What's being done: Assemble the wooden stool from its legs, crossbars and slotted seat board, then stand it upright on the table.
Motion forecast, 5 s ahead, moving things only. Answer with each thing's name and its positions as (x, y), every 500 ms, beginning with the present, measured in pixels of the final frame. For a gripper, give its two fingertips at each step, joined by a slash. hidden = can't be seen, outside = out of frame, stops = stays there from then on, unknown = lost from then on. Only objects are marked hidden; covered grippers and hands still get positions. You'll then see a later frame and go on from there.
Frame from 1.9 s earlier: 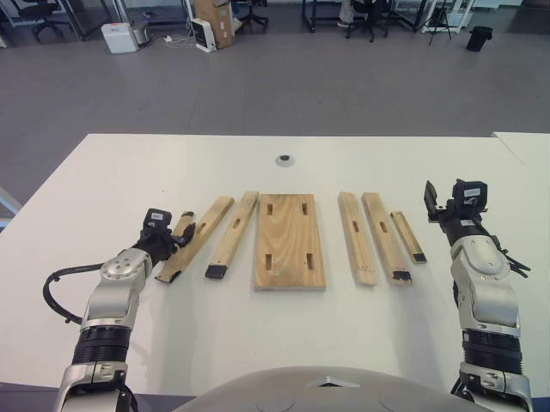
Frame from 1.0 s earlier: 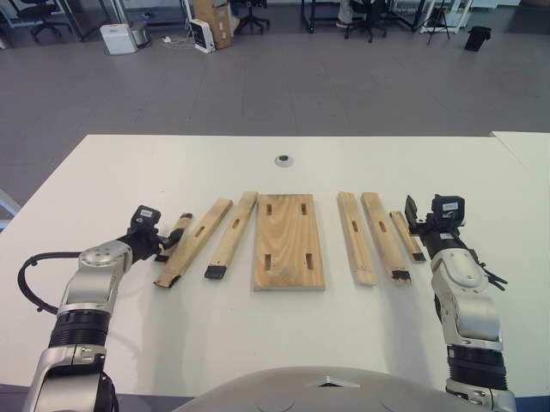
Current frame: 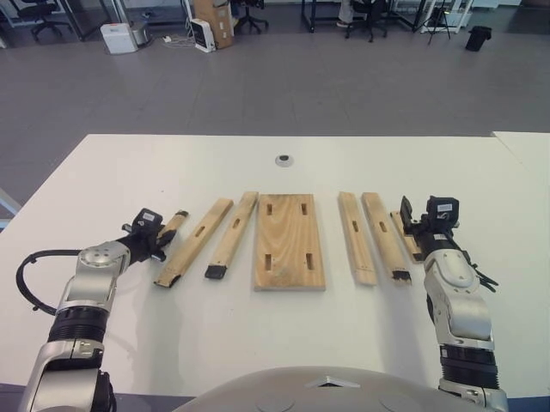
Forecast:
short wooden crossbar: (166, 233) (240, 144) (276, 129) (301, 153) (335, 182) (369, 211) (372, 210) (373, 211) (369, 213) (361, 214) (360, 215)
left gripper: (162, 225)/(176, 230) (233, 137)/(248, 146) (272, 121)/(286, 132) (275, 137)/(289, 147) (248, 147)/(263, 155) (221, 156)/(237, 162) (221, 161)/(238, 167) (220, 164)/(236, 169) (219, 169)/(236, 174) (223, 181)/(239, 185) (220, 191)/(236, 195)
right gripper: (404, 196)/(432, 196) (342, 119)/(365, 120) (310, 101)/(327, 102) (312, 120)/(325, 120) (346, 151)/(356, 151) (380, 182)/(388, 181) (375, 186)/(384, 185) (373, 190)/(383, 188) (371, 191)/(382, 190) (362, 191)/(372, 190) (360, 193)/(370, 193)

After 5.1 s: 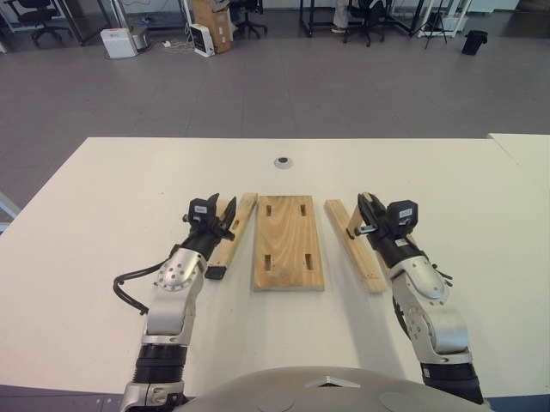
short wooden crossbar: (359, 215) (360, 216) (359, 220) (356, 221) (355, 221) (398, 114) (388, 88) (367, 108) (339, 122) (307, 194) (298, 219)
plain wooden leg: (355, 245) (355, 245) (352, 248) (351, 249) (349, 246) (351, 142) (319, 121) (302, 138) (282, 142) (256, 188) (249, 211)
left gripper: (219, 193)/(235, 197) (214, 196)/(231, 199) (212, 205)/(230, 206) (210, 207)/(227, 207) (216, 202)/(232, 201) (255, 116)/(265, 115) (286, 69)/(292, 64) (280, 76)/(284, 67) (265, 93)/(271, 92) (263, 149)/(266, 168) (260, 175)/(261, 197)
right gripper: (359, 194)/(370, 193) (359, 195)/(370, 195) (344, 239)/(364, 235) (346, 255)/(370, 247) (349, 262)/(371, 255) (355, 172)/(368, 170) (339, 168)/(353, 164) (339, 186)/(353, 182) (362, 187)/(371, 189) (385, 212)/(395, 213) (382, 215)/(392, 216)

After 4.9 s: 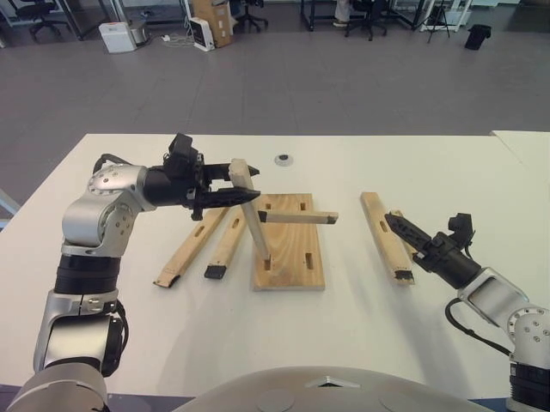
short wooden crossbar: (298, 217) (299, 228) (300, 236) (305, 239) (310, 242) (309, 242) (307, 243) (307, 245) (306, 246) (305, 246) (298, 248)
plain wooden leg: (249, 209) (250, 220) (251, 228) (255, 232) (260, 237) (259, 238) stops
wooden leg with black tape: (232, 234) (232, 234) (232, 234) (232, 234) (232, 234) (232, 234) (233, 234) (238, 230) (276, 95) (324, 52) (374, 82)
slotted wooden seat board: (288, 242) (291, 240) (294, 239) (296, 241) (297, 243) (296, 243) (295, 243) (298, 245) stops
left gripper: (260, 172)/(261, 193) (260, 189)/(260, 212) (260, 202)/(259, 226) (255, 223)/(255, 248) (242, 241)/(251, 265) (229, 226)/(250, 243) (215, 238)/(241, 249) (221, 239)/(241, 246) (247, 123)/(268, 132) (289, 84)/(313, 92) (304, 129)/(321, 145)
right gripper: (384, 215)/(394, 215) (372, 217)/(381, 218) (364, 219)/(372, 220) (358, 221)/(366, 223) (348, 231)/(356, 231) (340, 244)/(346, 241) (334, 246)/(340, 243) (344, 248)/(345, 243) (410, 176)/(416, 176) (400, 94)/(410, 85) (419, 71)/(445, 19)

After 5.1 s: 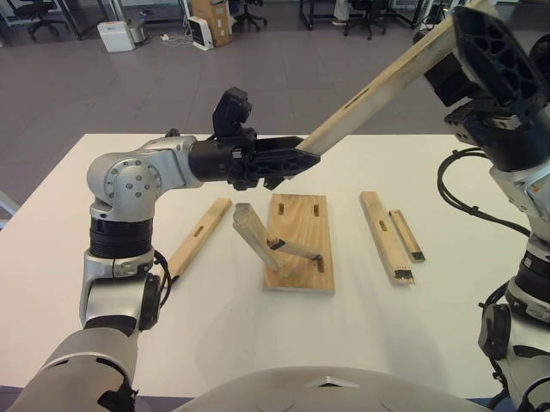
short wooden crossbar: (296, 249) (296, 249) (296, 249) (297, 249) (296, 249) (296, 250) (297, 252) (298, 253) (300, 255) (305, 245) (311, 234)
wooden leg with black tape: (384, 90) (385, 99) (335, 123) (252, 155) (214, 195) (224, 230) (228, 244) stops
left gripper: (306, 141)/(321, 159) (308, 145)/(322, 162) (277, 157)/(293, 170) (223, 174)/(242, 179) (196, 205)/(218, 209) (205, 233)/(229, 240) (213, 239)/(238, 249) (223, 231)/(246, 243) (232, 222)/(253, 237) (238, 221)/(261, 236) (243, 221)/(269, 235)
right gripper: (425, 69)/(455, 8) (411, 63)/(430, 35) (402, 84)/(415, 74) (397, 124)/(405, 121) (390, 164)/(398, 160) (358, 208)/(374, 194) (334, 232)/(350, 215) (316, 241)/(327, 228) (298, 251)/(304, 241) (296, 242)/(301, 232) (299, 229)/(304, 217)

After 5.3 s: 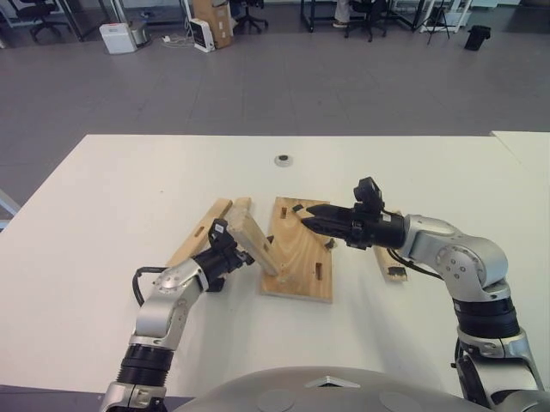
short wooden crossbar: (315, 227) (315, 227) (315, 227) (314, 191) (312, 129) (289, 130) (283, 140) (274, 135) (263, 127) (248, 140) (227, 185)
left gripper: (247, 221)/(273, 235) (247, 221)/(273, 235) (247, 221)/(273, 235) (251, 178)/(272, 186) (258, 105)/(270, 104) (257, 91)/(265, 89) (260, 98)/(267, 95) (252, 95)/(258, 92) (239, 89)/(246, 87) (226, 105)/(233, 103) (211, 153)/(219, 151)
right gripper: (301, 221)/(306, 209) (306, 228)/(314, 217) (312, 235)/(322, 225) (313, 204)/(326, 194) (313, 147)/(329, 138) (294, 149)/(309, 138) (287, 158)/(301, 147) (288, 156)/(307, 143) (291, 151)/(315, 136) (314, 156)/(342, 145) (367, 178)/(398, 179)

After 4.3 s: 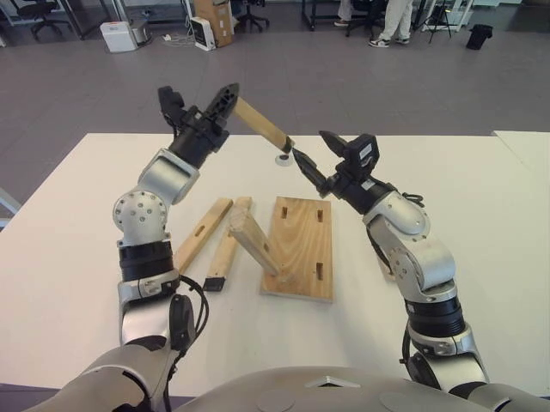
short wooden crossbar: (257, 122) (235, 167) (218, 205) (217, 212) (218, 214) (211, 220) (208, 222) (207, 218) (207, 213) (214, 207) (220, 203)
wooden leg with black tape: (228, 244) (228, 244) (228, 244) (227, 244) (225, 243) (216, 245) (216, 245) (215, 241) (215, 237) (216, 233) (221, 230)
left gripper: (232, 86)/(238, 83) (217, 134)/(225, 131) (204, 174)/(213, 172) (200, 184)/(210, 181) (203, 185)/(212, 183) (204, 196)/(212, 196) (200, 201)/(208, 201) (198, 198)/(206, 198) (199, 193)/(207, 193) (210, 184)/(218, 184) (216, 181)/(224, 181)
right gripper: (292, 148)/(320, 131) (346, 169)/(376, 165) (386, 185)/(418, 191) (376, 180)/(407, 183) (360, 177)/(390, 178) (353, 174)/(382, 175) (347, 185)/(376, 184) (349, 206)/(377, 204) (350, 223)/(376, 221) stops

